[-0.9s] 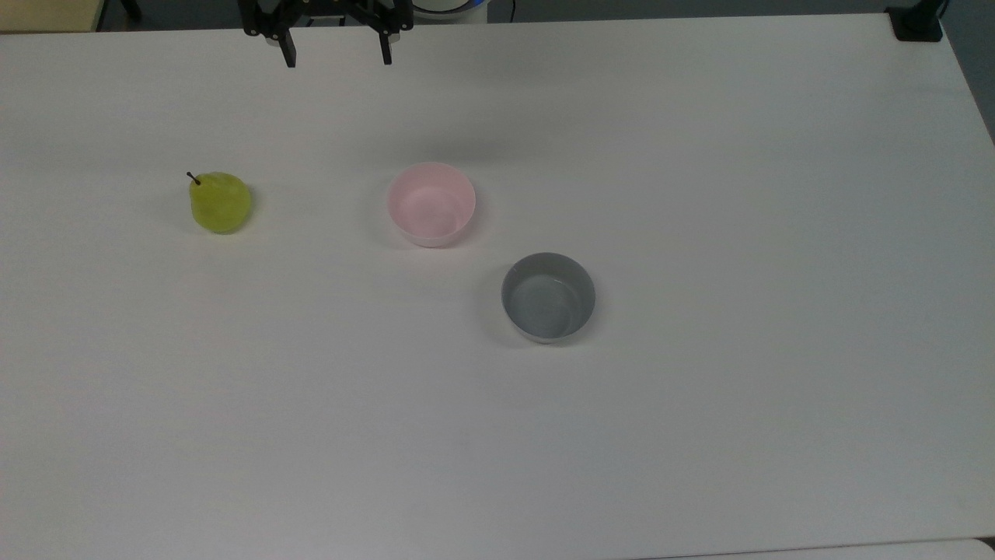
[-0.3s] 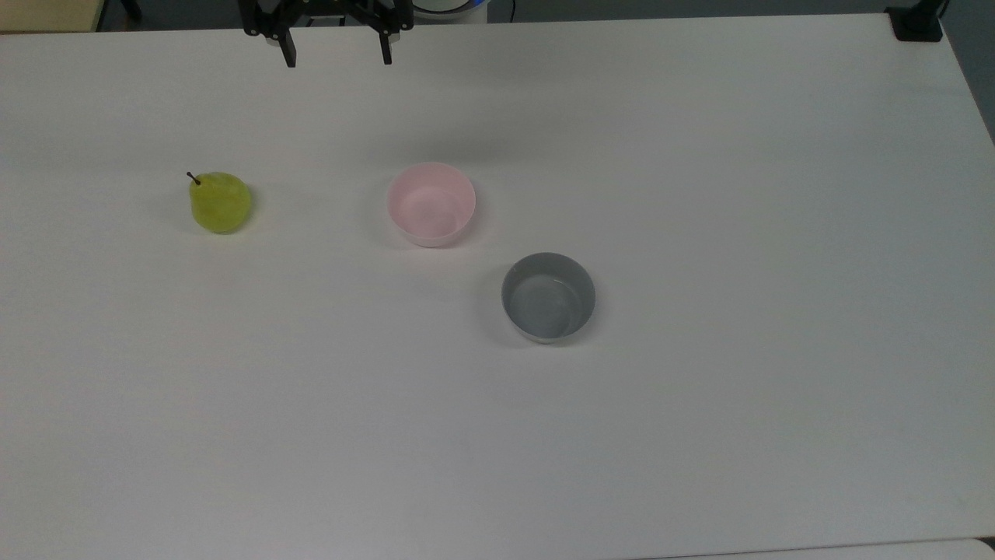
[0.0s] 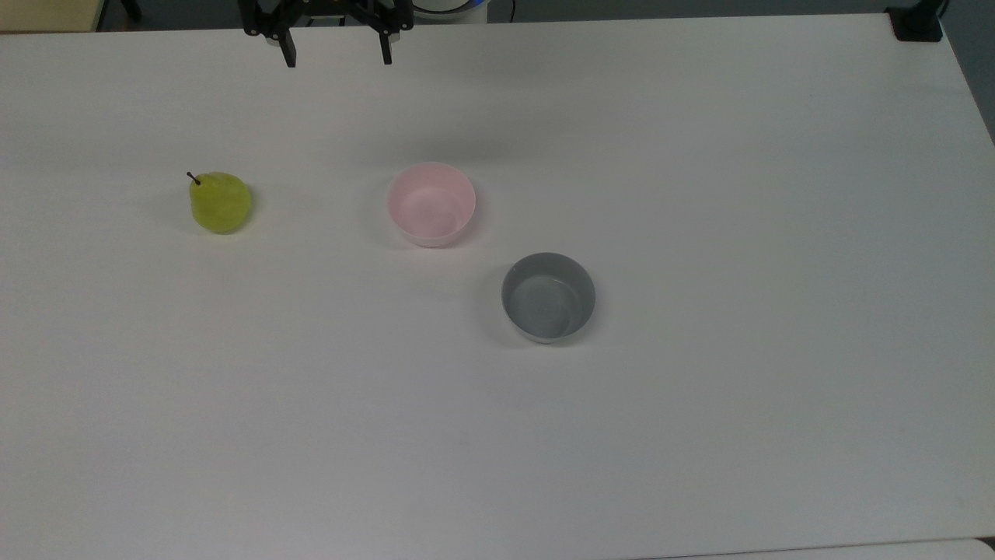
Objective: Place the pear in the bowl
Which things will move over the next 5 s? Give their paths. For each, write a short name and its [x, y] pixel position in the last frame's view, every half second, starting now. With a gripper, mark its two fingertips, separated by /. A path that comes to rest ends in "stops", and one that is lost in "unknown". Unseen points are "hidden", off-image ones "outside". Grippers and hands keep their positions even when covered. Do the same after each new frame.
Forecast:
green pear: [221, 202] [221, 202] [221, 202] [221, 202] [221, 202] [221, 202] [221, 202] [219, 199] [229, 162] [291, 116] [391, 118]
gripper: [296, 59]/[383, 57] [291, 58]/[378, 56] [226, 55]/[314, 42] [156, 75]/[242, 72] [155, 144]/[234, 141] [173, 193]/[245, 189] [185, 203]/[244, 199] [191, 204]/[240, 201] [190, 169]/[242, 165] [261, 101]/[318, 97] [360, 117]/[415, 110]

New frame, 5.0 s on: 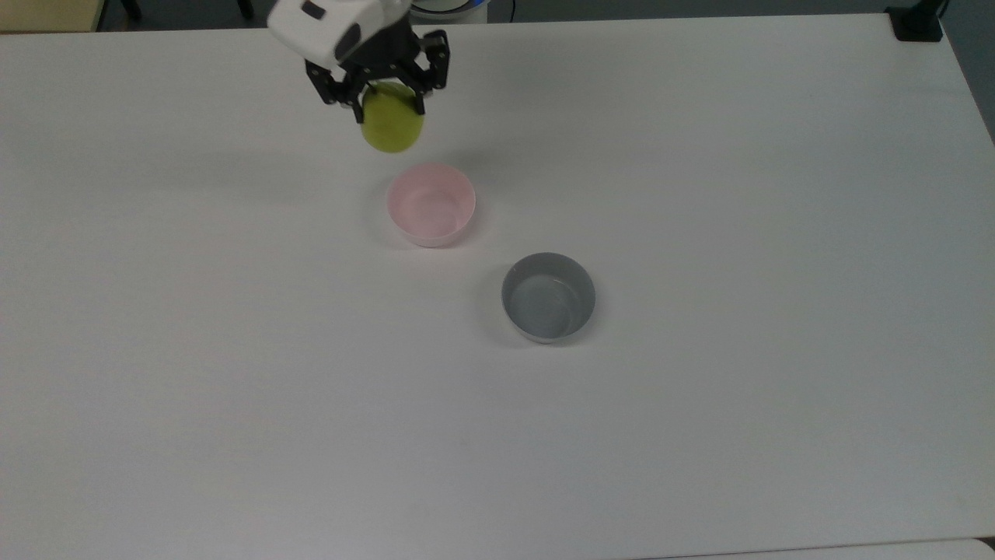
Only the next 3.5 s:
green pear: [390, 117] [426, 169] [441, 197] [433, 207] stops
gripper: [359, 116]/[414, 109] [400, 173]/[450, 166] [416, 200]/[464, 194] [410, 215]/[456, 209] [393, 212]/[458, 205] [358, 166]/[432, 166] [303, 82]/[387, 90] [270, 56]/[356, 60]

